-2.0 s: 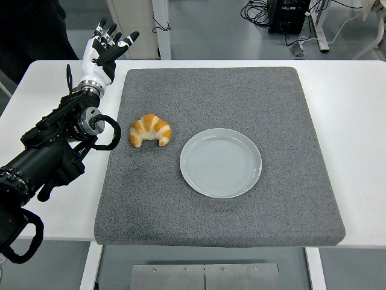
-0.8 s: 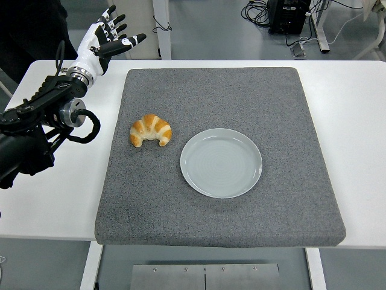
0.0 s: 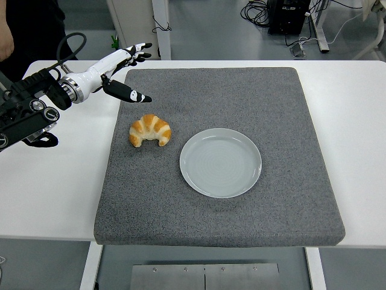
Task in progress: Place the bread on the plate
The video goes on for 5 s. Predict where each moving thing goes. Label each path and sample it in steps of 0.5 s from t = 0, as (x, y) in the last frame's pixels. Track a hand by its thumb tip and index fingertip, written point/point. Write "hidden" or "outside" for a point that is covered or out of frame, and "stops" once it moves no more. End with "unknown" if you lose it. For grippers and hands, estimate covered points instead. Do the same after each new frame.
croissant: (150, 129) (150, 129) (150, 129) (150, 129) (150, 129) (150, 128) (151, 120) (145, 79) (145, 39) (184, 37) (222, 59)
white and black robot hand: (151, 100)/(151, 45) (144, 126)/(158, 74) (141, 140)/(159, 91) (149, 143)/(167, 95) (153, 144)/(170, 98) (156, 143)/(170, 105) (159, 131)/(169, 112) (153, 91)/(164, 70) (154, 52)/(167, 29) (193, 51)/(209, 27) (229, 74)/(250, 51)

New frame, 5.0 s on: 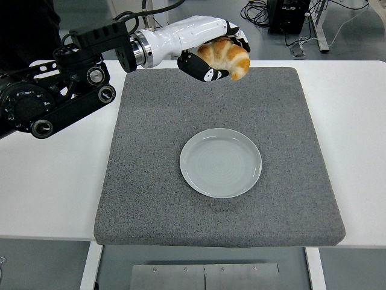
croissant: (222, 58) (228, 86) (229, 112) (223, 130) (220, 146) (224, 156) (221, 158) (219, 159) stops
white and black robot hand: (229, 73)/(250, 50) (234, 99)/(256, 80) (234, 125)/(256, 108) (228, 141)/(249, 125) (224, 156)/(245, 142) (228, 166)/(248, 151) (224, 168)/(244, 154) (223, 168)/(245, 152) (223, 175)/(253, 143) (229, 162)/(258, 110) (228, 112)/(235, 49)

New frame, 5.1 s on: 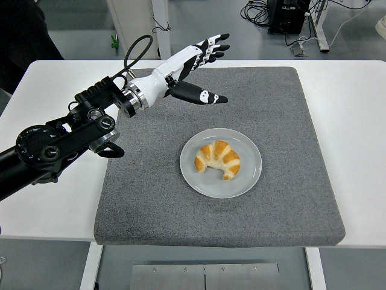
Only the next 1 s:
white and black robot hand: (227, 100)/(229, 35) (203, 51)/(180, 2) (164, 47)/(134, 18)

